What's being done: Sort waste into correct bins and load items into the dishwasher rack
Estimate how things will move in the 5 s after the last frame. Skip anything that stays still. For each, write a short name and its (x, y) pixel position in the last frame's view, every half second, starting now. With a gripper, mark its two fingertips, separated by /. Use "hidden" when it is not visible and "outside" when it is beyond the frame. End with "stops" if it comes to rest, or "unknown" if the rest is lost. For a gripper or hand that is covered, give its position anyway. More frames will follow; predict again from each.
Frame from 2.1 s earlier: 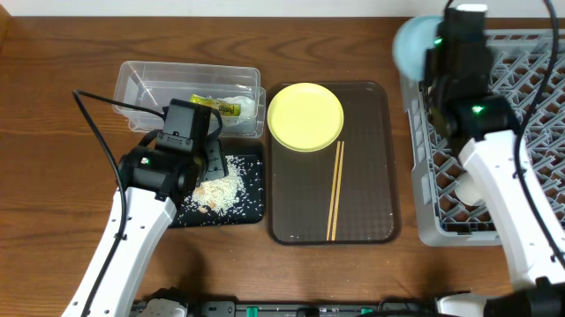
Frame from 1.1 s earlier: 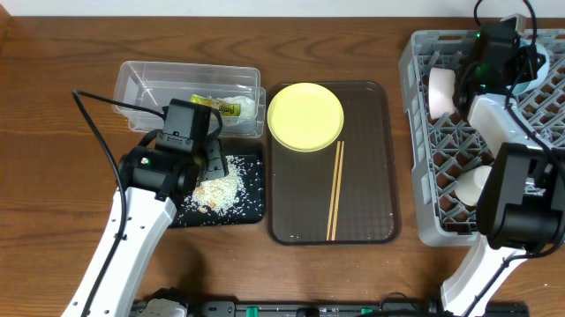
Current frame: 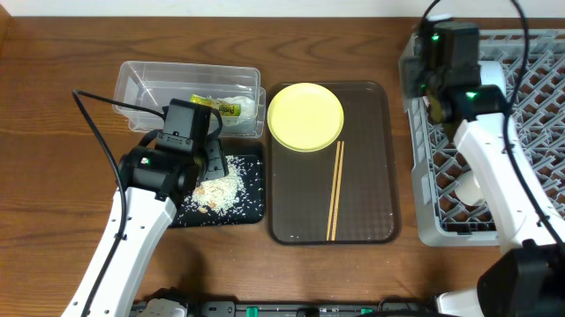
yellow plate: (305, 117) (305, 117) (321, 108) (395, 85) (498, 106) (485, 126) (474, 131) stops
robot's right gripper: (408, 65)/(437, 61) (335, 123)/(354, 123) (343, 116)/(343, 116) (459, 70)/(459, 70) (553, 92)/(553, 92) (510, 112)/(516, 111) (436, 90)/(471, 88) (346, 170)/(369, 169) (334, 188)/(355, 188) (339, 188)/(358, 189) (340, 189)/(359, 190)

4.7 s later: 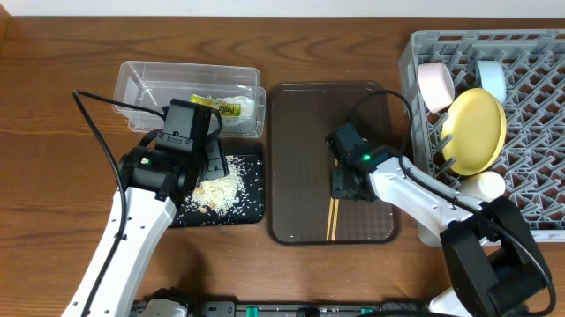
wooden chopstick: (338, 191) (343, 191) (352, 184) (387, 154) (439, 151) hidden hidden hidden hidden hidden hidden
wooden chopstick: (334, 191) (334, 191) (334, 191) (333, 191) (331, 191) (331, 191) (331, 191) (375, 178) (430, 161) hidden hidden
robot's right gripper: (340, 188)/(359, 189) (337, 191)/(358, 192) (348, 197)/(349, 197) (390, 144)/(390, 144) (441, 150)/(444, 150) (386, 136)/(407, 136) (326, 176)/(346, 175) (343, 184)/(343, 184) (432, 139)/(432, 139) (430, 142)/(455, 143) (417, 134)/(465, 138)

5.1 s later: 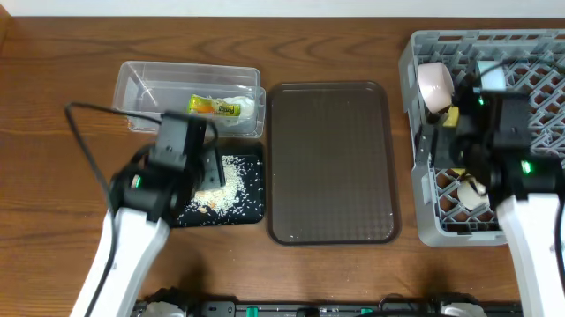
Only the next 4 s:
robot's left gripper: (183, 167)/(215, 163) (175, 197)/(208, 196) (166, 199)/(215, 196) (166, 199)/(215, 196) (166, 199)/(215, 196) (166, 199)/(215, 196) (163, 200)/(213, 197) (154, 187)/(198, 180) (156, 184)/(200, 178)
robot's right gripper: (418, 137)/(467, 141) (425, 193)/(475, 195) (421, 222)/(470, 226) (422, 187)/(475, 183) (408, 183)/(456, 177) stops

